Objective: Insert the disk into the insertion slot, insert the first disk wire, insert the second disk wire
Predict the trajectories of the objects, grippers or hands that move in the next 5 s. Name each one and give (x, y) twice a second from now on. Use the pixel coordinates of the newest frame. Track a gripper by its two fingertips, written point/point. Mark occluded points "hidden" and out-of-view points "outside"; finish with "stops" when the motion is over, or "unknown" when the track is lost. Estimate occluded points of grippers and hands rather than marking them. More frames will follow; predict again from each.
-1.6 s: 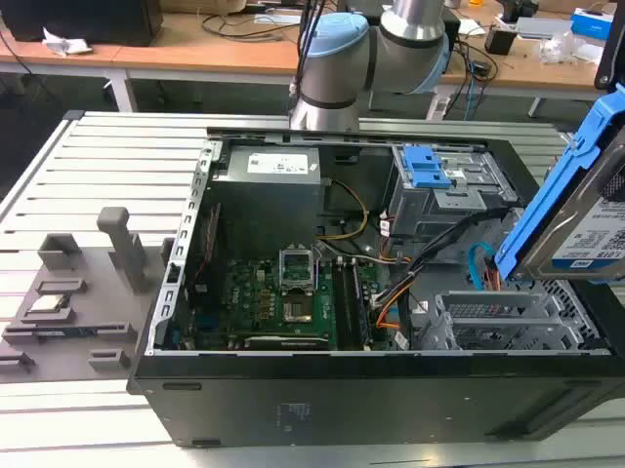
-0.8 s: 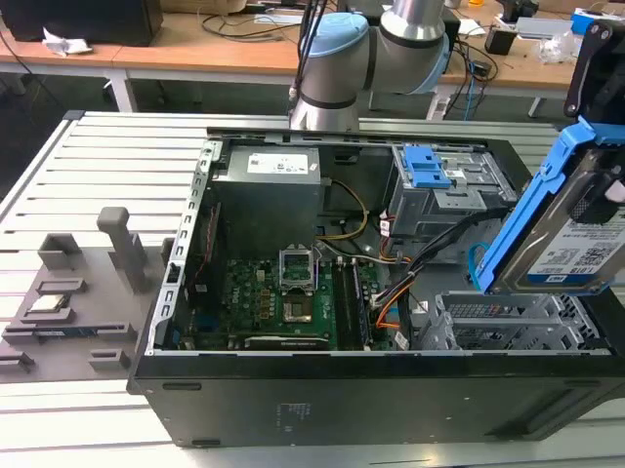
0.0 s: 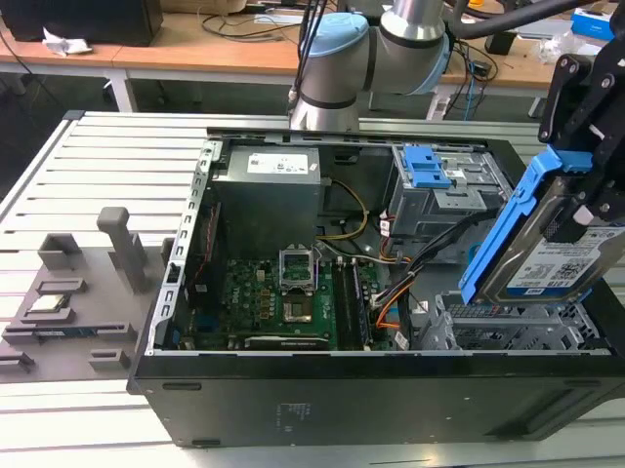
hard disk in blue caddy: (554, 231) (550, 235) (547, 238) (544, 242) (540, 247) (536, 252) (532, 257) (527, 266) (521, 277) (516, 285) (509, 297)
black two-finger gripper: (560, 235)/(555, 219) (555, 239)/(550, 223) (551, 243)/(546, 227) (547, 247)/(542, 231) (541, 251)/(537, 235) (535, 255)/(531, 240) (529, 259)/(526, 244) (522, 268)/(519, 253) (514, 279)/(510, 263) (509, 285)/(505, 270) (510, 285)/(506, 271)

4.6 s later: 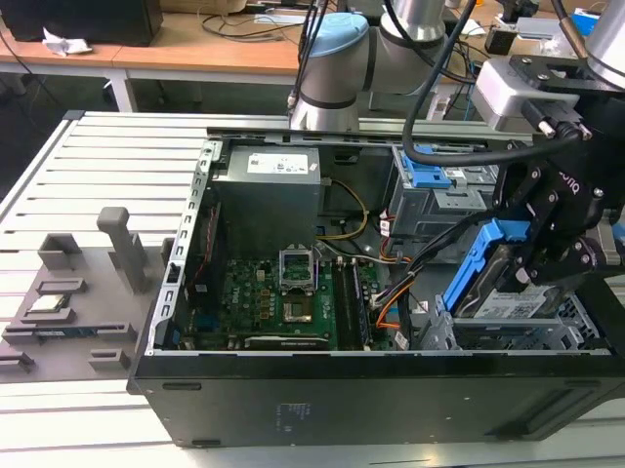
hard disk in blue caddy: (516, 287) (508, 300) (500, 313) (492, 327) (485, 337) stops
black two-finger gripper: (508, 287)/(504, 271) (510, 285)/(507, 271) (513, 283)/(510, 272) (516, 280)/(513, 272) (520, 277)/(518, 271) (523, 265)/(521, 259) (523, 253)/(520, 247) (525, 258)/(518, 243) (527, 262)/(516, 240) (525, 268)/(513, 245) (522, 273)/(511, 250)

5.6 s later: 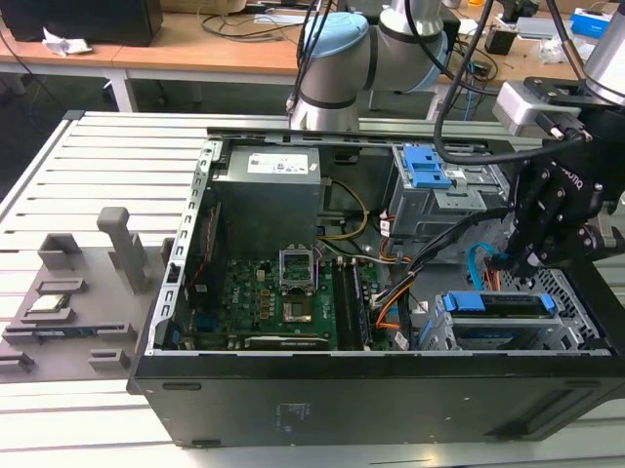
red and orange power wire with black plug: (496, 275) (496, 275) (496, 275) (496, 275) (498, 278) (500, 280) (502, 282) stops
black two-finger gripper: (520, 274)/(510, 252) (515, 270)/(511, 259) (514, 269)/(512, 262) (514, 270)/(512, 264) (517, 277)/(515, 270) (521, 284)/(519, 277) (524, 290)/(522, 283) (526, 294)/(524, 288) (525, 296)/(523, 290) stops

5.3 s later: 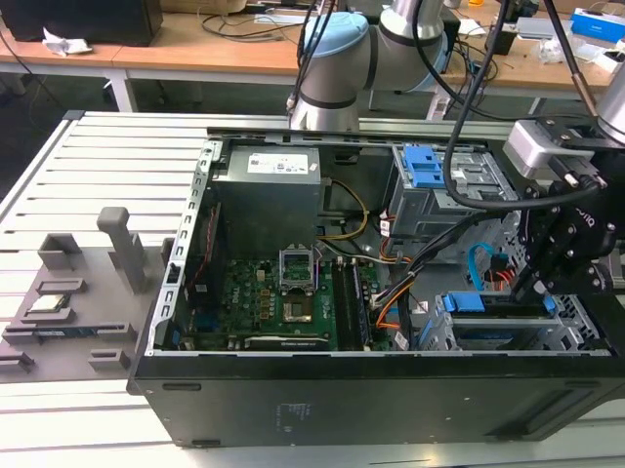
black two-finger gripper: (522, 301)/(520, 294) (527, 293)/(525, 286) (531, 285)/(529, 278) (536, 276)/(533, 270) (540, 268)/(537, 261) (542, 266)/(539, 259) (543, 267)/(538, 256) (547, 271)/(534, 252) (536, 270)/(525, 251) (526, 269)/(517, 252) (517, 270)/(510, 255)

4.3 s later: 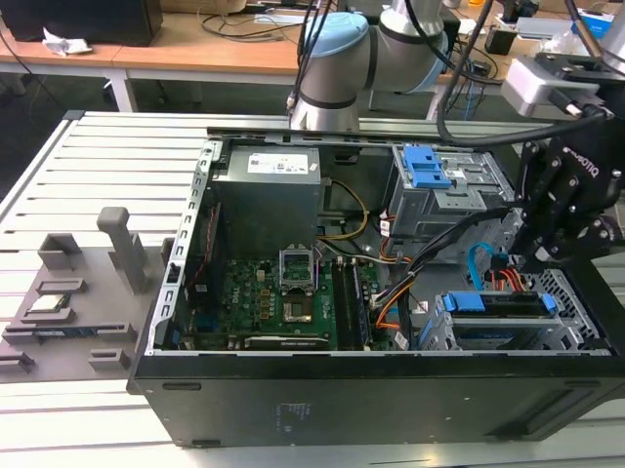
black two-finger gripper: (529, 269)/(520, 251) (521, 270)/(513, 254) (512, 270)/(507, 257) (503, 271)/(500, 260) (498, 274)/(496, 266) (497, 282)/(495, 275) (498, 289)/(496, 282) (500, 293)/(499, 286) (503, 295)/(501, 289) stops

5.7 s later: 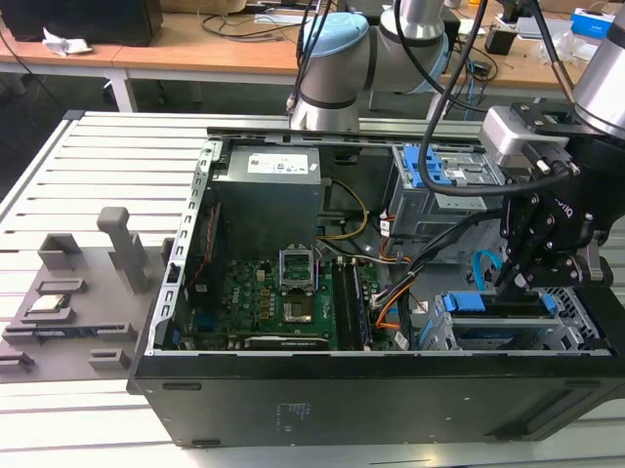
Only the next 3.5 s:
black two-finger gripper: (507, 296)/(505, 290) (506, 298)/(504, 291) (505, 299)/(503, 292) (505, 300)/(503, 293) (504, 302)/(502, 294) (506, 303)/(501, 290) (511, 295)/(505, 282) (516, 288)/(509, 274)

